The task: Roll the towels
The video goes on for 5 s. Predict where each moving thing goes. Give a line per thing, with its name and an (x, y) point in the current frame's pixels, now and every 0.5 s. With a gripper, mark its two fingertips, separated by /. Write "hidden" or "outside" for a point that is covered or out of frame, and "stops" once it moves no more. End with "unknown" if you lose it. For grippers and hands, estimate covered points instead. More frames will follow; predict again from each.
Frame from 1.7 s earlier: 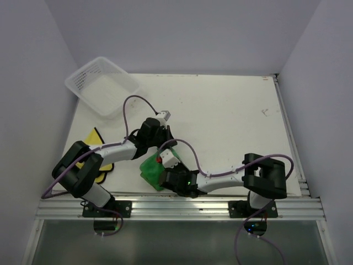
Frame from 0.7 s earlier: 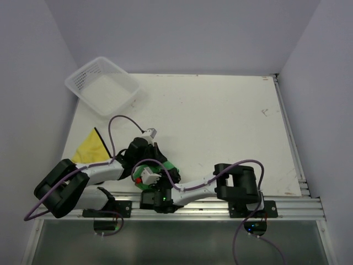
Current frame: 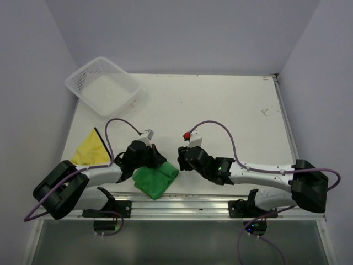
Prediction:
green towel: (155, 179) (154, 179) (154, 179) (158, 171) (161, 166) (159, 172) stops
robot's left gripper: (166, 159)/(166, 159) (165, 160)/(165, 160) (165, 159)/(165, 159) (169, 141)/(169, 141) (171, 135)/(171, 135) (165, 152)/(165, 152) stops
robot's right gripper: (178, 160)/(186, 157) (168, 173)/(177, 170) (170, 173)/(172, 172) (175, 167)/(177, 166) (175, 165)/(177, 163) (170, 173)/(171, 171) (170, 173)/(171, 172) (169, 170)/(175, 165) (172, 162)/(182, 158) (167, 173)/(177, 170) (171, 172)/(175, 170)

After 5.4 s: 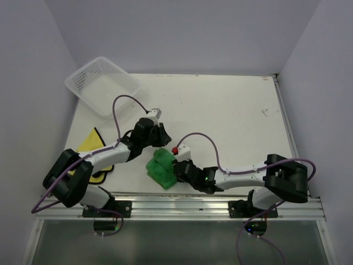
green towel: (163, 168) (164, 168) (162, 171) (162, 172) (162, 172) (162, 172) (161, 172) (161, 171) (159, 171) (158, 175) (157, 177)
robot's left gripper: (168, 139)/(171, 139) (165, 144)/(167, 145) (164, 154)/(166, 154) (164, 157)/(166, 157) (165, 156)/(167, 156) (165, 156)/(167, 156) (164, 157)/(166, 157) (162, 152)/(166, 151) (161, 148)/(165, 148) (157, 150)/(161, 150) (156, 164)/(159, 164)
robot's right gripper: (176, 170)/(180, 168) (172, 170)/(176, 167) (167, 175)/(171, 171) (166, 177)/(173, 169) (167, 175)/(177, 166) (166, 169)/(176, 165) (166, 174)/(174, 171) (169, 173)/(172, 171) (165, 177)/(167, 175) (163, 180)/(165, 178) (163, 181)/(165, 178)

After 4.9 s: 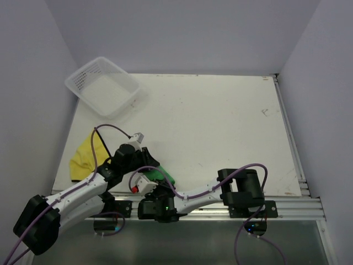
green towel: (157, 177) (157, 177) (157, 177) (157, 177) (157, 177) (157, 174) (157, 170) (155, 166) (153, 164) stops
robot's left gripper: (155, 164)/(159, 164) (156, 165)/(159, 164) (156, 165)/(159, 165) (156, 165)/(159, 165) (155, 166)/(158, 165) (149, 159)/(163, 157) (139, 151)/(157, 149) (140, 165)/(157, 160) (141, 171)/(157, 165) (144, 170)/(158, 165) (150, 168)/(155, 166)
robot's right gripper: (163, 181)/(165, 178) (161, 184)/(169, 175) (161, 184)/(174, 173) (162, 183)/(175, 177) (163, 187)/(170, 184) (164, 183)/(170, 179) (163, 179)/(169, 175) (158, 178)/(165, 174) (154, 176)/(161, 172) (153, 176)/(159, 172) (148, 178)/(159, 171)

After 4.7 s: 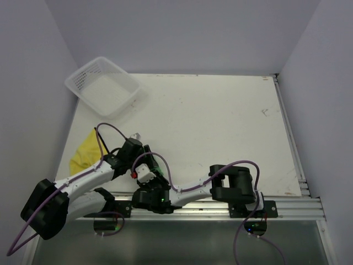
green towel: (152, 164) (153, 164) (152, 158) (144, 130) (125, 92) (110, 88) (112, 92) (115, 92) stops
robot's left gripper: (146, 169)/(157, 165) (149, 168)/(155, 166) (147, 161)/(153, 160) (144, 138)/(150, 137) (108, 76)/(115, 74) (103, 88)/(109, 87) (107, 96)/(114, 95) (111, 94)/(121, 93) (111, 95)/(125, 92) (111, 96)/(126, 93) (106, 92)/(122, 88)
robot's right gripper: (151, 177)/(158, 172) (149, 179)/(162, 171) (161, 178)/(177, 169) (175, 175)/(192, 168) (186, 168)/(203, 162) (185, 174)/(201, 168) (179, 175)/(194, 168) (173, 173)/(188, 166) (171, 172)/(186, 166) (169, 173)/(183, 166) (168, 174)/(183, 167)

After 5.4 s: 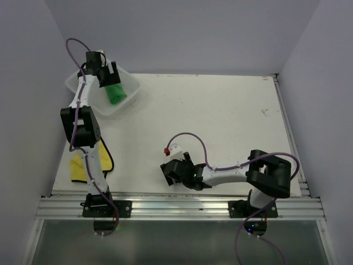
yellow towel with black trim: (91, 159) (91, 159) (91, 159) (91, 159) (91, 158) (90, 158) (90, 158) (91, 157) (92, 155) (93, 153) (106, 152)
robot's left gripper: (102, 86)/(119, 82) (86, 86)/(106, 80) (84, 103)/(106, 97) (86, 109)/(108, 104) (87, 113)/(109, 108) (87, 114)/(110, 109) (89, 119)/(110, 114) (85, 144)/(102, 132) (87, 157)/(100, 142) (89, 160)/(95, 152) (108, 151)/(108, 151)
robot's right gripper: (168, 175)/(183, 167) (148, 163)/(157, 157) (117, 176)/(124, 171) (107, 175)/(115, 170) (107, 171)/(115, 165) (113, 168)/(113, 168) (137, 159)/(137, 159) (158, 149)/(159, 148) (170, 149)/(171, 149) (177, 147)/(178, 147) (180, 146)/(181, 145)

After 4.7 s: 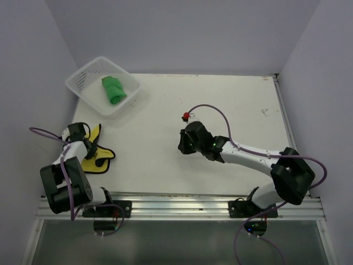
yellow towel with black trim: (93, 152) (130, 154) (169, 148) (178, 143) (174, 143) (174, 143) (174, 142) (174, 142) (175, 141) (177, 140) (180, 139)
robot's left gripper: (93, 154)/(94, 153) (132, 152)/(132, 152) (181, 144)/(183, 143) (170, 141)/(187, 141) (158, 129)/(178, 128) (137, 139)/(157, 136) (136, 143)/(157, 141) (134, 143)/(154, 141) (136, 148)/(155, 148) (145, 150)/(161, 153) (158, 151)/(170, 159)
robot's right gripper: (179, 147)/(180, 147) (182, 144)/(184, 144) (200, 137)/(204, 137) (206, 138)/(212, 138) (196, 145)/(204, 144) (179, 164)/(186, 158) (173, 165)/(180, 160) (176, 163)/(178, 161) (178, 160)/(178, 160) (191, 150)/(191, 150) (201, 149)/(201, 149)

